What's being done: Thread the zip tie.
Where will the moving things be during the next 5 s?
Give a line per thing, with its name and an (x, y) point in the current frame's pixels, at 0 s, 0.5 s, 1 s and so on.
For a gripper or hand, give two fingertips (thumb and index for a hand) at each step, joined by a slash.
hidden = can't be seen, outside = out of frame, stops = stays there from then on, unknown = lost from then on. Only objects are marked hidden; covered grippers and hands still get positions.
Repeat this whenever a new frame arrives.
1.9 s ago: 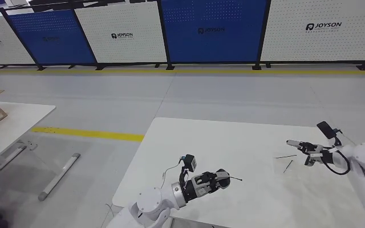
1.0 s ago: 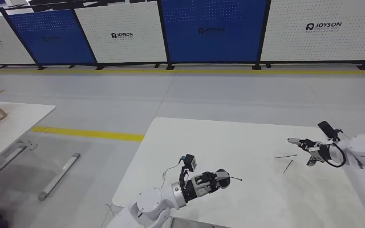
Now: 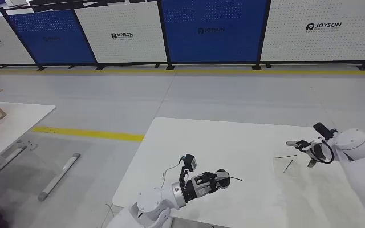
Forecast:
robot's right gripper: (286, 142)/(310, 164) (287, 149)/(302, 162) (290, 150)/(303, 162) (292, 152)/(301, 160) (293, 153)/(302, 160) (294, 153)/(302, 160) (293, 153)/(302, 160) (293, 154)/(301, 160) (295, 155)/(299, 158) (300, 156)/(300, 156) (299, 154)/(299, 154)

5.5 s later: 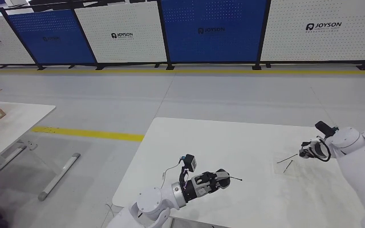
black zip tie: (287, 158) (287, 158) (287, 158) (287, 158) (288, 159) (290, 160) (292, 161) (292, 159) (292, 158) (293, 158) (297, 147)
robot's right gripper: (299, 152)/(300, 152) (295, 149)/(308, 158) (291, 150)/(303, 158) (291, 153)/(300, 159) (293, 154)/(299, 157) (296, 154)/(297, 155) (297, 153)/(297, 153) (297, 152)/(298, 152) (298, 148)/(298, 148) (298, 149)/(298, 149) (306, 139)/(306, 139)

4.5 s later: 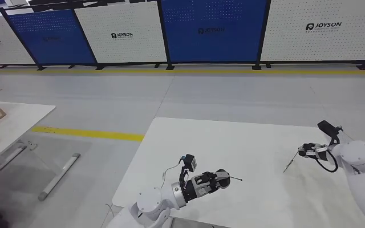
black zip tie: (293, 158) (297, 147) (295, 149) (302, 148) (301, 146) (298, 144) (296, 144) (292, 145) (287, 147) (283, 147) (279, 147)
robot's right gripper: (298, 149)/(298, 149) (306, 139)/(306, 139) (304, 141)/(305, 141) (316, 141)/(316, 141) (317, 138)/(317, 138) (312, 138)/(312, 138) (309, 138)/(309, 138) (316, 135)/(316, 135) (298, 143)/(298, 143) (293, 142)/(293, 142) (290, 142)/(291, 142)

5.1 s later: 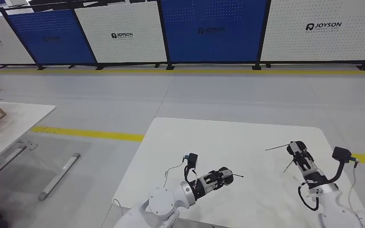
black zip tie: (278, 147) (278, 147) (277, 150) (276, 153) (272, 152) (261, 150) (257, 151) (252, 152) (249, 153) (246, 153) (245, 153)
black zip tie: (232, 175) (232, 175) (232, 175) (232, 175) (232, 175) (232, 175) (228, 167) (225, 161) stops
robot's left gripper: (233, 170)/(233, 170) (233, 170)/(233, 170) (233, 170)/(233, 170) (233, 170)/(233, 170) (233, 170)/(233, 170) (233, 170)/(233, 170) (229, 163)/(229, 163) (224, 156)/(224, 156) stops
robot's right gripper: (290, 142)/(291, 142) (289, 142)/(290, 142) (287, 145)/(287, 145) (287, 145)/(287, 145) (285, 144)/(285, 144) (270, 141)/(270, 141) (268, 141)/(268, 141) (265, 143)/(265, 143) (256, 144)/(257, 144) stops

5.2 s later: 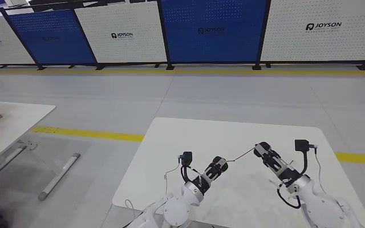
black zip tie: (245, 153) (242, 154) (246, 154) (246, 155) (244, 159) stops
robot's right gripper: (255, 145)/(255, 145) (252, 146)/(252, 146) (257, 143)/(258, 143) (252, 149)/(252, 149) (253, 150)/(253, 150) stops

